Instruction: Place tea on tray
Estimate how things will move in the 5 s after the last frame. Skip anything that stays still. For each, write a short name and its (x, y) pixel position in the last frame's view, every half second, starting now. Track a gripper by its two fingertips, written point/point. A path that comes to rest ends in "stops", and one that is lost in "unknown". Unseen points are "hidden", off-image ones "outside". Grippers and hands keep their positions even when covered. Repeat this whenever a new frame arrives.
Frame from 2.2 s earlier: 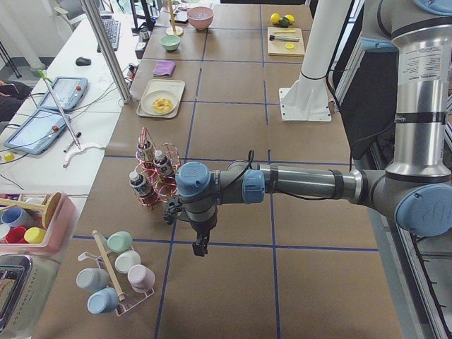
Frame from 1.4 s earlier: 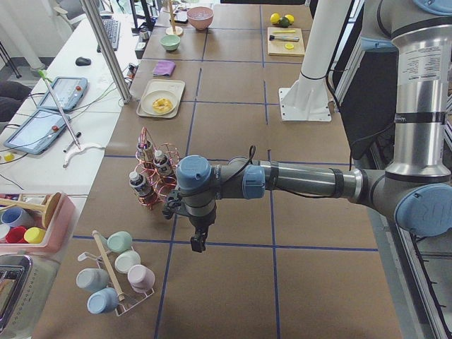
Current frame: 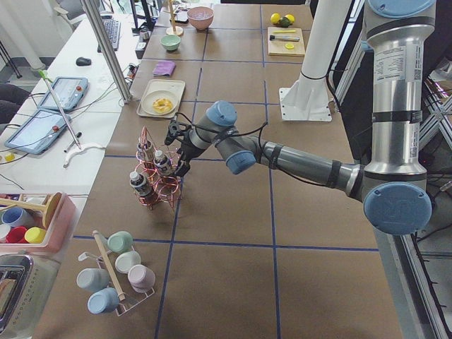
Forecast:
robot's left gripper: (174, 177)/(179, 157) (173, 166)/(176, 149) (164, 161)/(168, 145) (162, 162)/(164, 150) (161, 161)/(164, 149) (160, 160)/(163, 149) (158, 161)/(161, 150) (157, 162)/(159, 151) (156, 162)/(158, 152) (155, 161)/(157, 153) (151, 157)/(152, 151)

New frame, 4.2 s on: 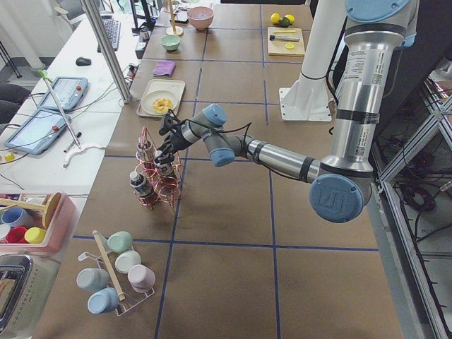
tea bottle with white cap: (164, 165) (162, 164) (160, 163) (159, 162) (159, 161) (159, 160) (161, 158) (164, 154) (171, 150) (179, 145) (178, 129)
robot's left gripper: (156, 162)/(158, 152) (154, 160)/(156, 154) (148, 155)/(149, 148) (145, 153)/(148, 148) (144, 151)/(147, 145) (144, 145)/(146, 139) (146, 147)/(148, 141) (151, 145)/(154, 139) (159, 143)/(162, 136) (169, 133)/(171, 125) (167, 112)/(169, 106)

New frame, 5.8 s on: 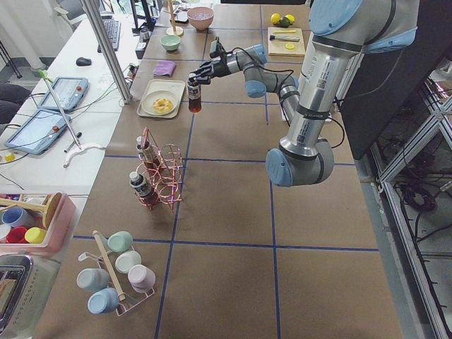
tea bottle with white cap: (194, 94) (197, 93) (200, 92) (203, 91) (203, 90) (203, 90) (203, 90) hidden hidden hidden hidden
robot's left gripper: (191, 78)/(192, 73) (195, 69)/(195, 65) (198, 72)/(199, 68) (200, 77)/(201, 73) (201, 75)/(203, 66) (203, 67)/(207, 55) (203, 96)/(207, 84) (207, 129)/(210, 116) (196, 165)/(203, 149) (193, 213)/(201, 191) (202, 222)/(207, 199)
robot's right gripper: (225, 2)/outside (225, 2)/outside (225, 2)/outside (225, 2)/outside (225, 2)/outside (225, 2)/outside (225, 2)/outside (221, 5)/outside (212, 13)/(211, 7) (205, 26)/(206, 22) (208, 41)/(210, 35)

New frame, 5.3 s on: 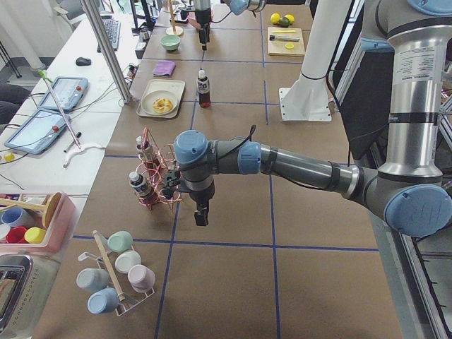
tea bottle with white cap: (203, 90) (203, 90) (203, 90) (199, 86) (189, 78) (180, 70) (173, 67) (168, 68) (168, 71) (169, 75) (169, 76)
robot's right gripper: (205, 50)/(207, 43) (199, 70)/(201, 60) (200, 77)/(201, 69) (200, 78)/(201, 72) (198, 76)/(199, 72) (179, 56)/(180, 53) (164, 51)/(165, 48) (163, 57)/(164, 53) (164, 60)/(165, 56) (161, 57)/(164, 49) (166, 35)/(168, 26)

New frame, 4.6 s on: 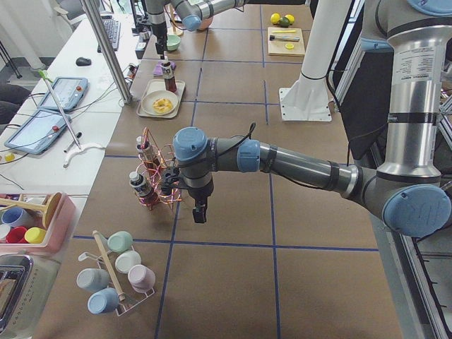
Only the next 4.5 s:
robot's left gripper: (203, 221)/(208, 197) (205, 225)/(209, 201) (209, 237)/(213, 213) (212, 242)/(215, 217) stops
robot's right gripper: (159, 53)/(163, 44) (172, 28)/(172, 19) (200, 12)/(197, 4) (222, 4)/outside (227, 4)/outside stops

